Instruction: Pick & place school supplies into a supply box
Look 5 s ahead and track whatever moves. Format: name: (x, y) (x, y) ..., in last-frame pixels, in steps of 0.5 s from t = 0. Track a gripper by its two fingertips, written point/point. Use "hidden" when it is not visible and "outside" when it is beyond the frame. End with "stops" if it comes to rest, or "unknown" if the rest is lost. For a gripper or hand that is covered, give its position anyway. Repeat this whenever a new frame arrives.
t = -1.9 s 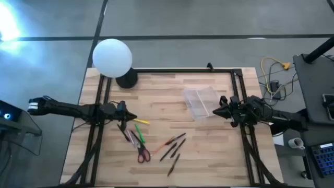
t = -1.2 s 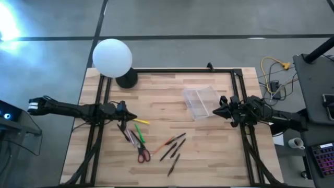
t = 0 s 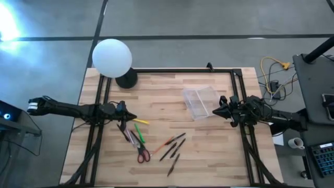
robot's left gripper: (137, 117)/(137, 117) (137, 117)/(137, 117) (137, 117)/(137, 117) (136, 109)/(136, 109) (138, 104)/(138, 104) (138, 102)/(138, 102) (141, 105)/(143, 106) (136, 127)/(135, 133) (137, 143)/(133, 147) (149, 154)/(146, 157) (145, 156)/(141, 159)
robot's right gripper: (213, 112)/(213, 112) (213, 112)/(213, 112) (210, 103)/(210, 103) (215, 89)/(215, 89) (215, 87)/(215, 87) (211, 88)/(211, 88) (199, 95)/(199, 95) (198, 102)/(201, 99) (201, 109)/(204, 103) (203, 110)/(206, 104) (203, 110)/(206, 104)

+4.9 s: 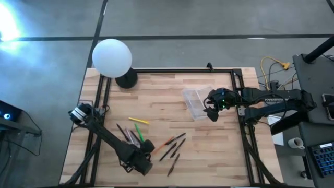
red and black scissors: (141, 149) (142, 149) (143, 148) (145, 145) (149, 141) (154, 136) (171, 116) (191, 92) (190, 99) (189, 108) (196, 109)
orange pencil: (162, 146) (162, 146) (163, 146) (163, 144) (162, 141) (162, 138) stops
robot's left gripper: (145, 156)/(142, 159) (146, 154)/(143, 157) (146, 152)/(143, 154) (149, 151)/(145, 154) (147, 148)/(145, 150) (156, 135)/(154, 137) (181, 93)/(180, 96) (203, 84)/(202, 86) (193, 105)/(192, 107) (197, 110)/(196, 112) (202, 111)/(201, 113)
robot's right gripper: (203, 110)/(206, 104) (203, 110)/(206, 104) (203, 110)/(206, 104) (204, 110)/(207, 104) (206, 110)/(209, 105) (209, 98)/(212, 92) (214, 97)/(218, 91) (222, 88)/(227, 84) (222, 89)/(227, 86) stops

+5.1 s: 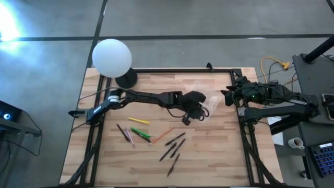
clear plastic supply box: (201, 103) (195, 105) (182, 104) stops
red and black scissors: (197, 109) (191, 108) (179, 110) stops
yellow pen: (139, 121) (139, 121) (139, 121) (139, 121) (139, 121) (139, 121) (145, 118) (157, 113) (170, 107) (179, 108) (180, 109)
robot's left gripper: (204, 111)/(203, 114) (197, 108)/(196, 111) (188, 112)/(186, 114) (183, 106)/(181, 111) (170, 101)/(168, 108) (150, 119)/(149, 125) (141, 118)/(141, 124) (144, 119)/(144, 119) (173, 106)/(172, 106) (179, 108)/(177, 111) (164, 115)/(161, 121)
robot's right gripper: (221, 91)/(226, 88) (221, 92)/(225, 88) (221, 92)/(225, 88) (221, 92)/(225, 88) (219, 93)/(224, 90) (215, 98)/(220, 93) (212, 97)/(217, 93) (210, 96)/(215, 92) (210, 96)/(215, 92) (209, 97)/(214, 93) (209, 99)/(213, 94)

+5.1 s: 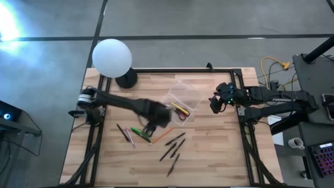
green pen: (140, 133) hidden hidden hidden hidden (169, 108) (171, 109) (168, 109) stops
robot's left gripper: (158, 120)/(155, 126) (147, 130)/(146, 135) (143, 131)/(143, 135) (141, 131)/(141, 131) (161, 114)/(160, 114) (173, 106)/(173, 106) (176, 107)/(176, 107) (165, 106)/(165, 106) (166, 102)/(164, 105) (164, 114)/(163, 118) (149, 133)/(150, 137)
robot's right gripper: (209, 99)/(213, 94) (209, 99)/(213, 94) (209, 99)/(213, 94) (209, 99)/(214, 94) (209, 98)/(214, 94) (209, 98)/(214, 94) (210, 100)/(214, 96) (210, 100)/(214, 96) (210, 100)/(214, 95) (201, 117)/(202, 110) (190, 137)/(190, 131)

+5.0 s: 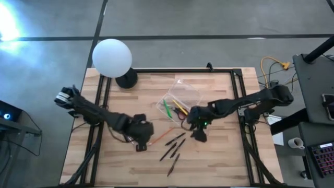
lilac pen: (129, 138) hidden hidden hidden hidden hidden hidden hidden hidden hidden (122, 145)
black pen: (123, 133) hidden hidden hidden hidden hidden hidden hidden hidden hidden (116, 139)
slim black pen: (168, 151) (168, 151) (168, 151) (168, 151) (163, 144) stops
black and grey pen: (178, 148) (178, 148) (178, 148) (177, 147) (182, 148) (177, 107) (171, 113) (168, 115) stops
robot's left gripper: (149, 133)/(150, 137) (142, 135)/(143, 140) (141, 135)/(141, 140) (136, 132)/(136, 137) (136, 132)/(136, 136) (136, 130)/(137, 135) (136, 130)/(137, 134) (133, 141)/(132, 146) (140, 138)/(138, 142) (141, 139)/(139, 143) (138, 140)/(137, 141)
robot's right gripper: (190, 137)/(190, 131) (189, 148)/(186, 141) (182, 148)/(179, 142) (182, 146)/(181, 144) (187, 149)/(187, 149) (180, 113)/(180, 113) (174, 115)/(177, 113) (186, 131)/(189, 125) (190, 136)/(193, 130) (191, 135)/(193, 129) (194, 136)/(197, 130)

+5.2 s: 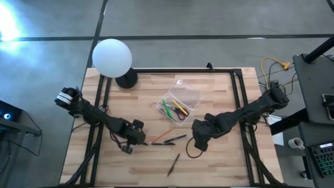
black pen: (138, 139) (161, 121) (176, 108) stops
black pen: (116, 139) (115, 139) (115, 139) (115, 139) hidden hidden hidden hidden (110, 145) stops
robot's left gripper: (140, 139)/(140, 140) (164, 117)/(164, 117) (174, 110)/(174, 110) (169, 107)/(167, 111) (140, 136)/(137, 140) (129, 147)/(127, 151) (126, 147)/(124, 151) (130, 144)/(130, 145) (155, 123)/(155, 124) (177, 109)/(177, 110) (179, 110)/(177, 114)
robot's right gripper: (198, 137)/(200, 131) (207, 123)/(209, 119) (210, 128)/(212, 124) (211, 128)/(213, 124) (200, 123)/(202, 120) (199, 121)/(201, 118) (200, 121)/(201, 118) (200, 121)/(202, 118) (203, 125)/(204, 122) (207, 131)/(209, 127) (210, 135)/(212, 132)

